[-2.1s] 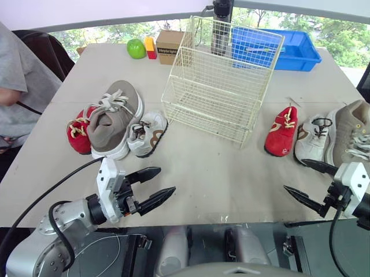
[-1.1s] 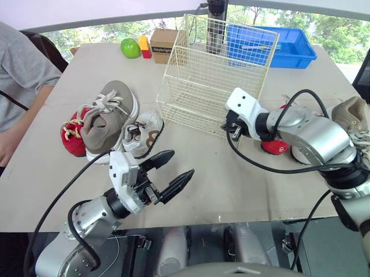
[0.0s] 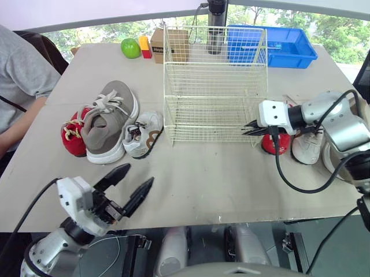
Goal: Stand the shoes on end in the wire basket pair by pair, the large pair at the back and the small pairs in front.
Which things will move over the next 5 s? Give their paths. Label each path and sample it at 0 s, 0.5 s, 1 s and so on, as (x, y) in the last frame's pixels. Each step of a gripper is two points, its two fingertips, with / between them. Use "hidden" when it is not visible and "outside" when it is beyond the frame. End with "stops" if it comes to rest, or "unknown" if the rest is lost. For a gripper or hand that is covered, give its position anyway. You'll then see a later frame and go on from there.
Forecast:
large grey sneaker: (110, 122) (111, 121) (111, 121) (157, 93) (203, 64) (238, 44) (227, 47) (210, 31) (220, 39) (188, 2) (192, 25)
large grey sneaker: (349, 138) (349, 138) (349, 138) (350, 138) (350, 138) (350, 138) (351, 139) (354, 140) (353, 140) (356, 143) (350, 138)
small white shoe: (308, 138) (308, 138) (309, 138) (309, 137) (310, 137) (310, 136) (311, 136) (314, 137) (313, 137) (316, 139) (310, 136)
small red shoe: (80, 132) (81, 131) (81, 131) (78, 132) (74, 133) (72, 134) (74, 133) (83, 128) (83, 128) (87, 126) (79, 129)
left gripper: (131, 164)/(154, 177) (79, 153)/(110, 152) (83, 132)/(113, 132) (120, 103)/(141, 110) (158, 74)/(169, 88) (181, 41)/(188, 64) (163, 11)/(182, 43) (201, 55)/(208, 53) (208, 51)/(215, 50) outside outside
right gripper: (243, 126)/(242, 134) (221, 121)/(217, 160) (217, 125)/(210, 165) (227, 91)/(221, 119) (237, 56)/(233, 73) (246, 27)/(242, 36) (247, 20)/(241, 35) (239, 15)/(233, 25) (249, 25)/(239, 36) (275, 55)/(249, 83) (277, 68)/(251, 94)

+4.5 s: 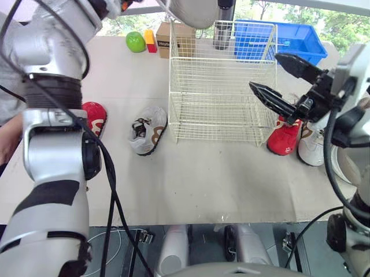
cream wire basket: (223, 83) (212, 81) (209, 80) (215, 80) (216, 81) (212, 82) (206, 82) (198, 83) (212, 80) (205, 81) (198, 83)
large grey sneaker: (188, 2) (192, 25) (199, 42) (207, 46) (208, 47) (205, 48) (198, 48) (190, 48) (205, 46) (193, 50) (185, 50)
large grey sneaker: (356, 143) (350, 138) (348, 137) (352, 140) (352, 141) (349, 139) (344, 109) (341, 38) (246, 3) (236, 26) (214, 28)
small white shoe: (148, 131) (142, 133) (141, 133) (146, 132) (148, 131) (145, 133) (141, 134) (136, 137) (144, 132) (139, 135) (133, 138)
small white shoe: (316, 139) (310, 136) (308, 135) (312, 137) (313, 138) (309, 136) (305, 134) (300, 131) (311, 137) (305, 135) (299, 131)
small red shoe: (87, 126) (79, 129) (78, 130) (84, 128) (86, 128) (84, 130) (78, 133) (73, 138) (82, 131) (77, 134) (71, 139)
small red shoe: (285, 130) (279, 128) (278, 127) (282, 129) (282, 129) (279, 128) (275, 127) (269, 125) (281, 128) (275, 127) (269, 125)
left gripper: outside outside (156, 46)/(174, 64) (163, 74)/(181, 86) (212, 105)/(227, 126) (234, 136)/(243, 167) (234, 131)/(245, 162) (233, 115)/(247, 140) (184, 98)/(203, 109) (177, 98)/(199, 111) (172, 92)/(195, 104)
right gripper: (275, 55)/(249, 83) (277, 68)/(251, 94) (274, 82)/(251, 105) (283, 95)/(261, 115) (325, 112)/(308, 128) (355, 133)/(349, 141) (355, 104)/(349, 110) (358, 28)/(350, 38) outside (251, 20)/(245, 33) (234, 17)/(227, 31)

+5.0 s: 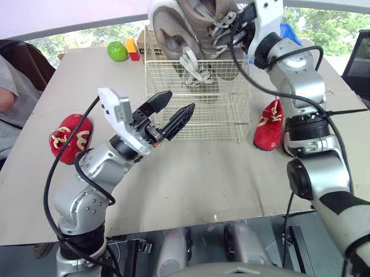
cream wire basket: (198, 83) (194, 84) (190, 86) (187, 88) (188, 88) (196, 85) (201, 82) (206, 80) (207, 79) (206, 79) (203, 80)
large grey sneaker: (185, 50) (179, 52) (173, 53) (169, 55) (170, 56) (178, 51) (183, 47) (189, 42) (186, 41) (182, 41) (177, 42)
large grey sneaker: (214, 28) (214, 30) (213, 33) (212, 35) (212, 36) (224, 34) (233, 32) (242, 31) (242, 34) (240, 39) (235, 42)
small white shoe: (133, 138) (130, 140) (126, 142) (124, 144) (125, 144) (132, 140) (135, 138) (138, 137) stops
small white shoe: (299, 131) (297, 131) (295, 132) (292, 132) (291, 132) (298, 134) (301, 135) (305, 137) (306, 137) (305, 136) (302, 136)
small red shoe: (71, 139) (68, 142) (65, 144) (63, 147) (64, 147) (71, 141) (71, 138) (72, 134) stops
small red shoe: (269, 125) (267, 126) (264, 126) (261, 127) (261, 127) (267, 127) (271, 128) stops
left gripper: (172, 92)/(195, 104) (170, 93)/(194, 104) (169, 95)/(192, 105) (168, 96)/(191, 105) (166, 96)/(190, 105) (157, 90)/(180, 97) (160, 60)/(176, 65) (163, 31)/(171, 34) (158, 32)/(168, 37) (151, 40)/(167, 49) (157, 57)/(172, 66)
right gripper: (234, 17)/(227, 31) (234, 20)/(225, 31) (233, 22)/(224, 31) (232, 26)/(223, 35) (231, 42)/(222, 57) (237, 73)/(217, 94) (243, 76)/(221, 101) (249, 79)/(225, 108) (246, 77)/(222, 107) (242, 74)/(218, 104) (280, 46)/(250, 63)

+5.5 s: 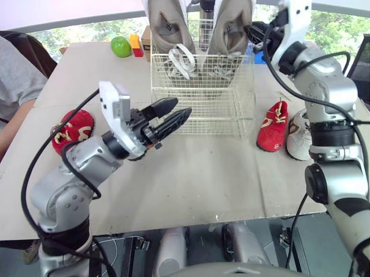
cream wire basket: (203, 78) (205, 77) (207, 78) (208, 79) (209, 79) (208, 78) (206, 77) (206, 77) (210, 77) (214, 77) (211, 77)
large grey sneaker: (175, 40) (176, 40) (180, 42) (180, 44) (182, 43) (179, 42) (175, 41) (175, 41) (181, 41) (186, 42) (182, 42)
small white shoe: (135, 136) (135, 136) (141, 135) (142, 135) (142, 60) (161, 52) (186, 64) (198, 65) (192, 49) (186, 32) (191, 72)
small red shoe: (73, 134) (72, 134) (77, 133) (79, 133) (80, 133) (77, 133) (73, 133) (72, 133) (78, 131) (84, 129) (80, 130)
left gripper: (178, 100)/(192, 109) (161, 113)/(176, 119) (115, 136)/(133, 136) (120, 144)/(133, 142) (108, 79)/(120, 79) (124, 77)/(135, 79) (148, 95)/(159, 98) (164, 90)/(174, 94) (166, 49)/(176, 56) (169, 9)/(177, 17) (180, 65)/(187, 77)
right gripper: (253, 23)/(244, 28) (246, 36)/(231, 49) (241, 100)/(230, 126) (233, 119)/(223, 146) (218, 68)/(209, 109) (215, 57)/(207, 90) (215, 59)/(208, 77) (221, 66)/(213, 78) (237, 82)/(224, 97) (253, 98)/(235, 117) (277, 105)/(257, 128)

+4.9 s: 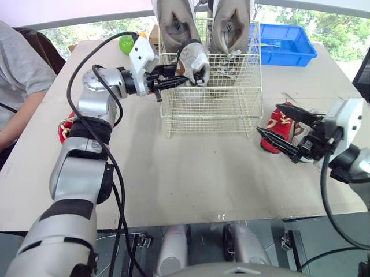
small white shoe: (192, 70) (189, 81) (194, 82) (195, 81) (195, 81) (191, 78) (190, 75) (189, 75) (190, 79) (191, 81) (186, 83)
small red shoe: (80, 130) (79, 130) (85, 129) (86, 129) (87, 128) (86, 128) (86, 128) (87, 128) (85, 128) (87, 129) (82, 132)
left gripper: (185, 68)/(190, 78) (159, 51)/(174, 72) (177, 79)/(199, 88) (190, 74)/(207, 77) (190, 72)/(201, 76) (182, 66)/(186, 71) (179, 57)/(184, 62) (173, 58)/(180, 63) (159, 70)/(172, 78) (199, 118)/(208, 133) (219, 146)/(230, 167)
right gripper: (276, 105)/(257, 128) (284, 103)/(258, 128) (303, 106)/(279, 133) (287, 106)/(262, 143) (274, 100)/(252, 137) (267, 104)/(246, 141) (267, 109)/(246, 143) (272, 111)/(249, 144) (292, 115)/(268, 141) (334, 119)/(306, 131) (312, 130)/(308, 137)

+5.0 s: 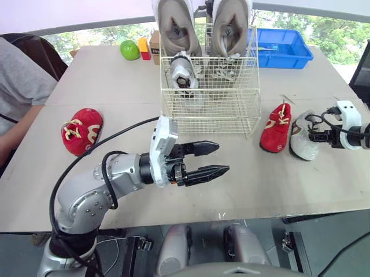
cream wire basket: (210, 79) (216, 79) (210, 79) (205, 78) (204, 80) (201, 80) (202, 80) (203, 80) (206, 80) (209, 79) (209, 77)
large grey sneaker: (182, 44) (187, 44) (181, 44) (175, 44) (175, 46) (170, 46) (170, 46) (172, 46) (176, 45) (179, 44) (179, 41)
large grey sneaker: (228, 44) (235, 44) (230, 44) (224, 44) (224, 45) (220, 44) (220, 44) (222, 44) (226, 44) (229, 44) (231, 41)
small white shoe: (186, 83) (191, 82) (186, 82) (182, 83) (182, 84) (177, 84) (178, 84) (179, 84) (183, 83) (185, 82) (185, 80)
small white shoe: (306, 136) (321, 141) (277, 103) (233, 65) (224, 79) (222, 82) (224, 84) (226, 83) (229, 83) (232, 82) (233, 80)
small red shoe: (82, 132) (88, 129) (83, 132) (77, 134) (77, 135) (73, 138) (73, 139) (73, 138) (72, 134) (155, 49) (223, 79)
left gripper: (219, 146)/(230, 167) (221, 141)/(232, 162) (196, 134)/(209, 150) (171, 126)/(186, 138) (169, 125)/(184, 137) (153, 127)/(168, 134) (107, 134)/(127, 134) (55, 151)/(82, 146) (56, 148)/(71, 144) (125, 70)/(140, 72) (184, 80)/(190, 96)
right gripper: (312, 130)/(308, 137) (330, 135)/(325, 140) (288, 101)/(281, 106) (246, 67)/(237, 72) (250, 82)/(228, 90) (243, 87)/(222, 106) (221, 95)/(206, 125) (214, 109)/(202, 145) (216, 112)/(204, 148) (243, 22)/(229, 78) (247, 52)/(235, 93)

